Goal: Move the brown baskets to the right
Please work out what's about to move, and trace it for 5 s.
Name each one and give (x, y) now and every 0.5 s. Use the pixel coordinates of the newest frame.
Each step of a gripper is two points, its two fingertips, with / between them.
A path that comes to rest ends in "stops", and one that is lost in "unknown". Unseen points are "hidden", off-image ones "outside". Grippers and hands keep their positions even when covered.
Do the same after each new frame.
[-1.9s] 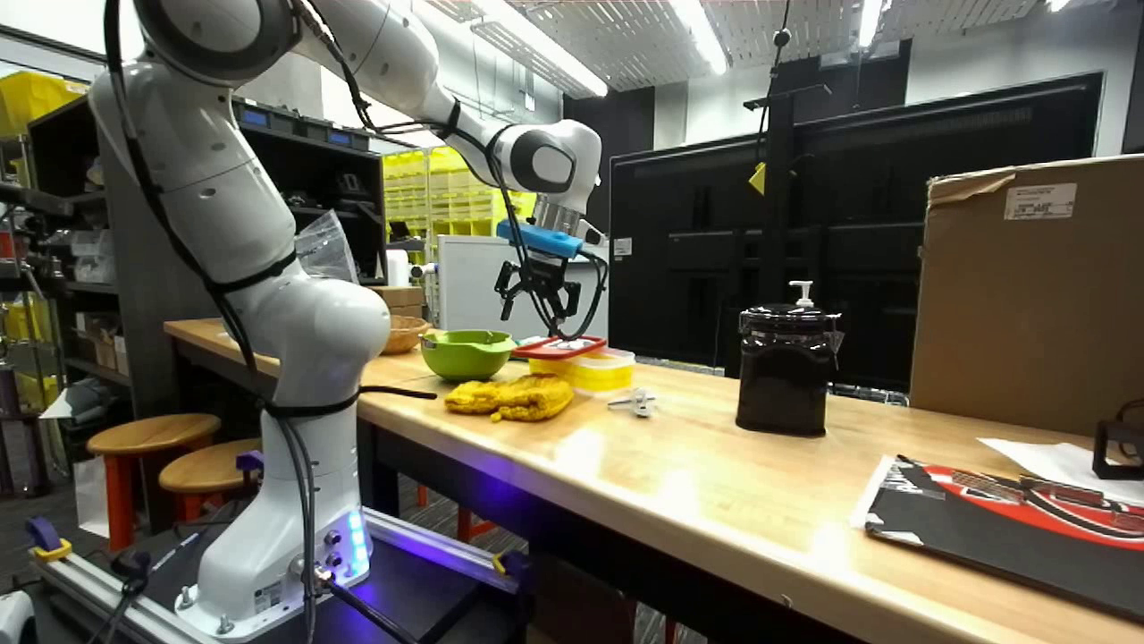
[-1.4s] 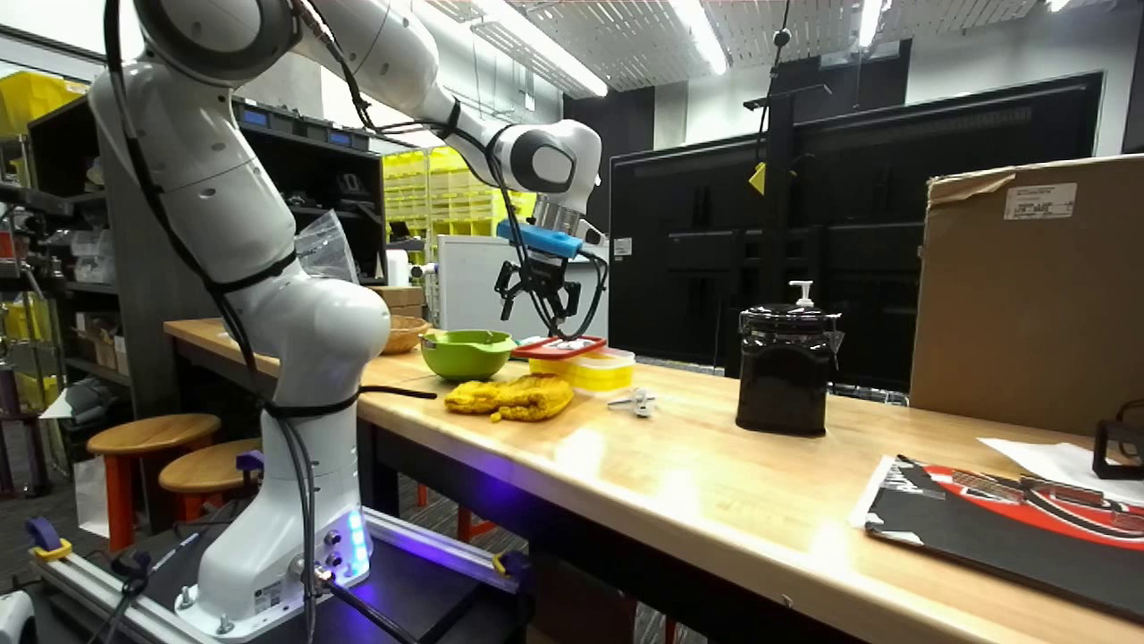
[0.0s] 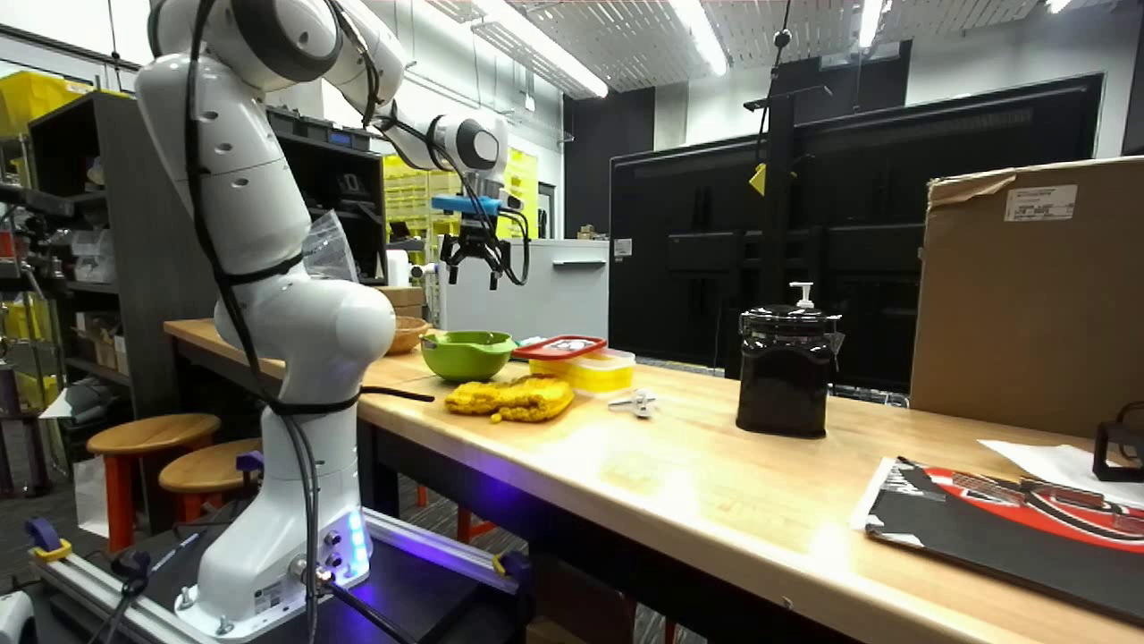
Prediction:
gripper: (492, 290)/(455, 285) (480, 295)/(446, 290) (479, 295)/(446, 291) (458, 299)/(429, 295) (434, 306)/(407, 301) (420, 320)/(393, 314) (416, 331)/(390, 324) stops

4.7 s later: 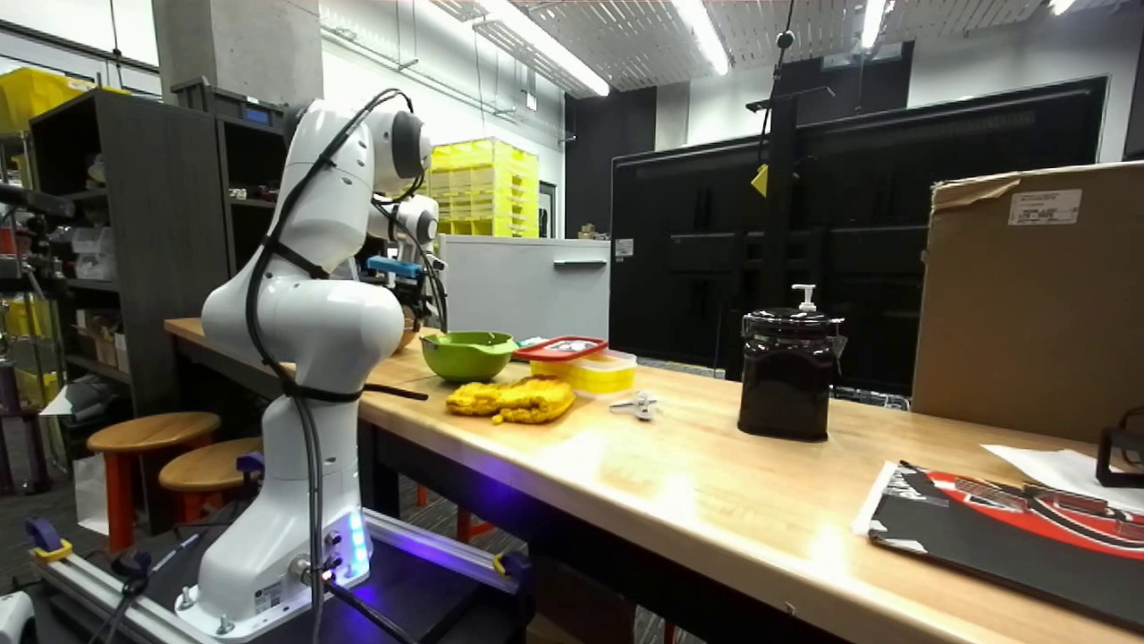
brown wicker basket: (379, 331) (379, 331) (378, 331) (377, 331) (371, 331) (367, 329) (368, 327) (370, 322) (375, 317) (379, 303) (382, 292)
gripper: (415, 331)/(388, 324) (416, 334)/(389, 327) (416, 334)/(388, 327) (417, 339)/(389, 332) (410, 343)/(396, 339) (406, 338)/(401, 337) (405, 332)/(401, 331) (407, 326)/(403, 325) (413, 318)/(409, 317) (419, 303)/(414, 301) (426, 292)/(421, 291)

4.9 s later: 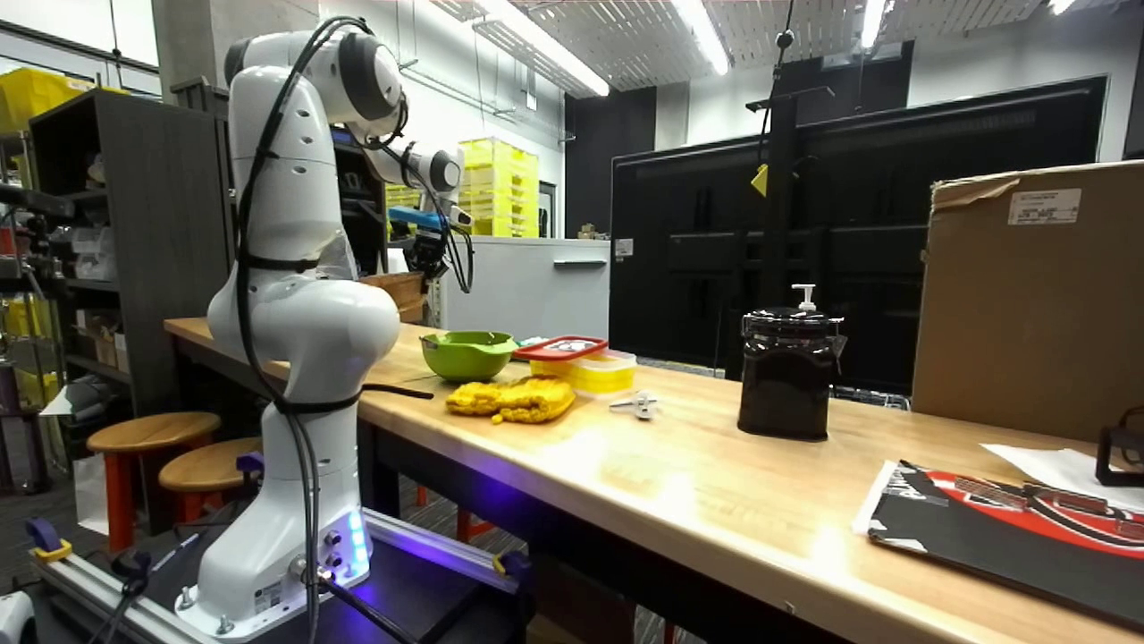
brown wicker basket: (381, 293) (386, 288) (406, 279) (448, 278) (499, 283) (527, 283) (555, 283) (600, 295) (657, 316) (693, 318) (697, 312)
gripper: (423, 293)/(419, 292) (432, 289)/(427, 287) (452, 282)/(448, 280) (499, 281)/(494, 278) (551, 289)/(545, 286) (589, 294)/(583, 290) (610, 291)/(604, 287) (654, 291)/(648, 289) (711, 320)/(704, 317) (748, 321)/(741, 318) (750, 311)/(742, 309)

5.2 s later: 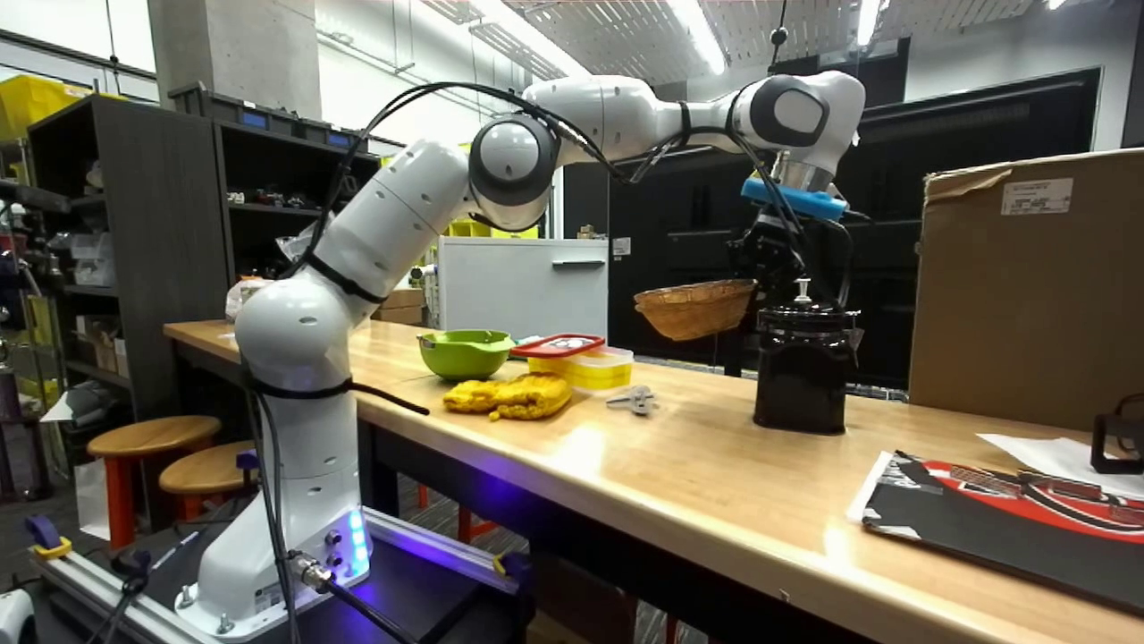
brown wicker basket: (695, 310) (680, 302) (665, 294) (660, 291) (655, 289) (661, 299) (674, 320) (716, 350) (738, 372) (758, 392) (755, 389)
black canister with clasp lid: (803, 368) (803, 368) (803, 368) (803, 368) (803, 368) (803, 368) (803, 368) (811, 370) (854, 386) (900, 403) (955, 418)
bottle with white pump: (801, 352) (797, 350) (794, 347) (796, 348) (798, 349) (797, 349) (797, 349) (826, 347) hidden hidden hidden
black and red magazine: (1024, 526) (1024, 526) (1024, 526) (1024, 526) (1024, 526) (1024, 526) (1024, 526) (1024, 526) (1048, 547) (1074, 569) (1084, 584)
gripper: (746, 311)/(739, 308) (750, 306)/(743, 303) (715, 296)/(709, 294) (664, 282)/(659, 281) (687, 281)/(681, 280) (701, 294)/(695, 294) (714, 314)/(708, 314) (760, 344)/(753, 343) (787, 362)/(778, 360) (857, 379)/(814, 371) (920, 364)/(849, 361)

